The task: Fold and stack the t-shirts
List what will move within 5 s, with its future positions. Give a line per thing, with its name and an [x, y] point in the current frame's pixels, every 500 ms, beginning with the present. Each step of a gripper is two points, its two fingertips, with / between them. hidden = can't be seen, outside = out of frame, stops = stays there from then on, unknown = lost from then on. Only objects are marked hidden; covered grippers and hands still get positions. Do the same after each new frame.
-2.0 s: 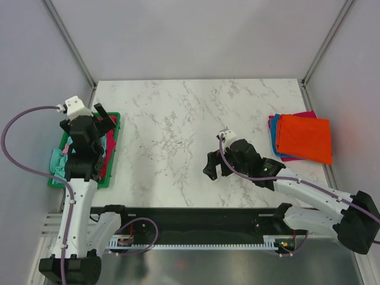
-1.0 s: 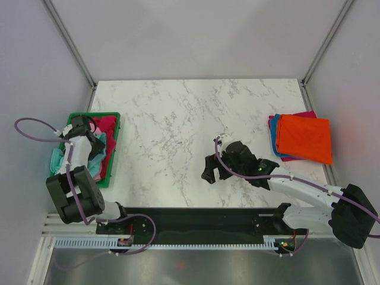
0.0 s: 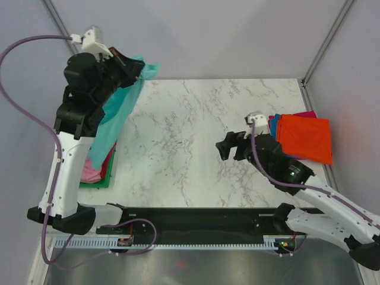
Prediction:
teal t-shirt: [116, 113] [138, 125] [161, 138] stops
robot's left gripper: [143, 63]/[143, 63] [184, 136]/[202, 136] [128, 137]/[148, 133] [113, 152]/[131, 144] [113, 150]/[130, 145] [113, 143]/[129, 138] [110, 142]/[126, 137] [110, 142]/[125, 136] [114, 144]/[125, 141] [117, 144]/[124, 142] [122, 140]/[122, 140]
robot's right gripper: [217, 144]/[236, 139] [239, 146]/[260, 145] [203, 169]/[221, 163] [196, 162]/[209, 157] [200, 166]/[215, 160] [203, 162]/[218, 155] [205, 158]/[212, 155] [209, 152]/[209, 152] stops

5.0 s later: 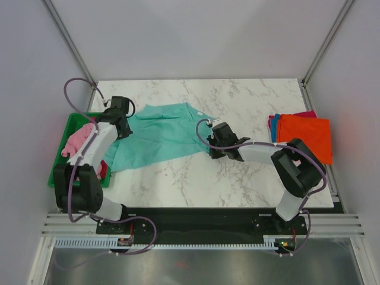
teal t-shirt: [161, 137] [163, 129] [184, 148] [187, 158] [195, 164] [204, 160] [204, 159] [206, 149] [205, 141] stops
robot's left gripper: [122, 137]/[122, 137] [104, 114]/[104, 114] [75, 120]/[75, 120] [112, 76]/[112, 76] [139, 112]/[153, 109] [137, 116]/[151, 112] [156, 126]/[168, 122] [153, 118]/[163, 113] [149, 112]/[160, 106] [126, 144]/[138, 137] [135, 174]/[144, 168]
robot's right gripper: [210, 154]/[210, 154] [234, 127]/[234, 127] [308, 123]/[308, 123] [280, 65]/[280, 65] [232, 91]/[250, 88] [231, 112]/[250, 112] [231, 126]/[248, 127] [223, 104]/[240, 105] [222, 100]/[238, 100] [229, 107]/[248, 110] [226, 159]/[244, 159]

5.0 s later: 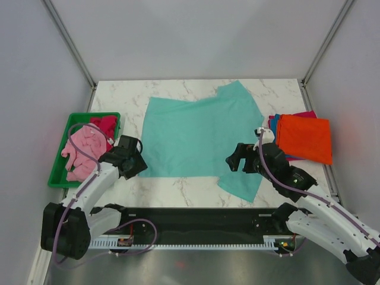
teal t-shirt: [205, 140] [205, 140] [205, 140] [205, 140] [206, 140] [206, 139] [205, 134] [205, 127] stops
robot's left gripper: [135, 174]/[144, 168] [137, 177]/[143, 173] [142, 172]/[142, 172] [143, 171]/[143, 171] [143, 170]/[143, 170] [144, 170]/[144, 170] [142, 156]/[142, 156] [145, 140]/[145, 140] [143, 135]/[143, 135] [146, 130]/[147, 129] [137, 116]/[150, 110]
robot's right gripper: [226, 159]/[244, 159] [231, 163]/[251, 164] [229, 183]/[249, 185] [234, 198]/[252, 203] [240, 194]/[252, 198] [242, 193]/[242, 193] [244, 164]/[244, 164] [249, 142]/[249, 142] [245, 134]/[245, 134] [243, 129]/[250, 131] [243, 104]/[261, 110]

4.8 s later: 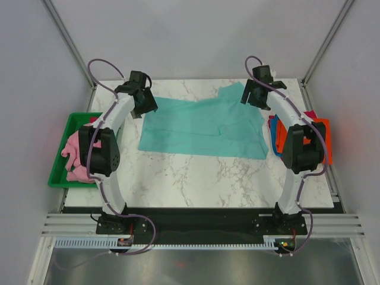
robot's left gripper: [142, 117]/[154, 111] [132, 148]/[145, 142] [136, 149]/[147, 141] [140, 149]/[144, 146] [140, 151]/[140, 151] [129, 164]/[143, 152] [127, 151]/[142, 143] [136, 154]/[151, 149] [138, 154]/[153, 150] [139, 154]/[153, 150] [134, 143]/[148, 138]
robot's right gripper: [245, 104]/[261, 108] [237, 141]/[255, 146] [247, 149]/[265, 157] [248, 150]/[264, 158] [249, 150]/[265, 158] [251, 155]/[268, 163] [232, 100]/[251, 104] [220, 86]/[236, 88] [223, 84]/[238, 87] [228, 87]/[229, 87] [229, 91]/[229, 91]

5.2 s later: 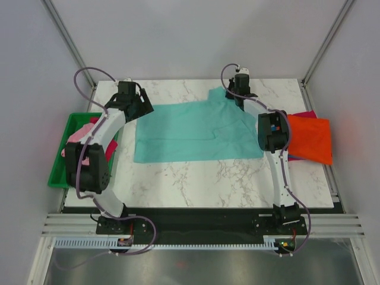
teal t-shirt: [200, 129] [200, 129] [200, 129] [200, 129] [200, 129] [200, 130] [199, 137] [199, 140] [199, 142] [199, 142] [198, 139]
robot's left gripper: [137, 116]/[151, 110] [130, 109]/[140, 103] [137, 106]/[145, 101] [140, 108]/[145, 105] [143, 107]/[143, 107] [141, 108]/[141, 108] [139, 124]/[139, 124] [137, 129]/[137, 129] [133, 137]/[138, 135] [128, 132]/[140, 128] [147, 138]/[157, 136]
robot's right gripper: [228, 92]/[228, 92] [226, 93]/[226, 93] [227, 93]/[227, 93] [227, 93]/[227, 93] [227, 94]/[227, 94] [228, 89]/[228, 89] [235, 112]/[235, 112] [244, 124]/[244, 124] [248, 146]/[251, 146] [246, 144]/[258, 148] [230, 140]/[243, 145]

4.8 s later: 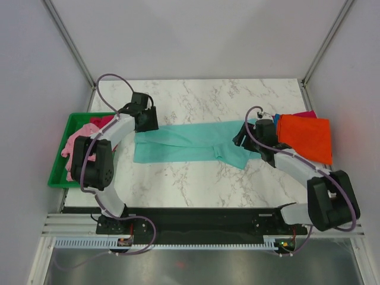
teal t-shirt: [199, 142] [195, 133] [202, 133] [205, 134] [205, 134] [205, 134] [205, 134] [205, 134] [205, 134] [206, 135] [207, 138]
robot's left gripper: [146, 130]/[157, 128] [150, 146]/[160, 144] [199, 185]/[210, 185] [202, 189]/[215, 192] [176, 177]/[191, 178] [174, 183]/[187, 183] [176, 187]/[188, 187] [178, 187]/[189, 186] [180, 186]/[191, 185] [187, 184]/[189, 184] [190, 185]/[190, 185]
robot's right gripper: [234, 139]/[246, 143] [222, 110]/[234, 115] [198, 90]/[209, 94] [193, 89]/[204, 93] [210, 92]/[225, 95] [227, 175]/[242, 179] [224, 177]/[229, 178] [223, 179]/[231, 181] [226, 181]/[229, 182] [226, 182]/[226, 182] [231, 185]/[231, 185]

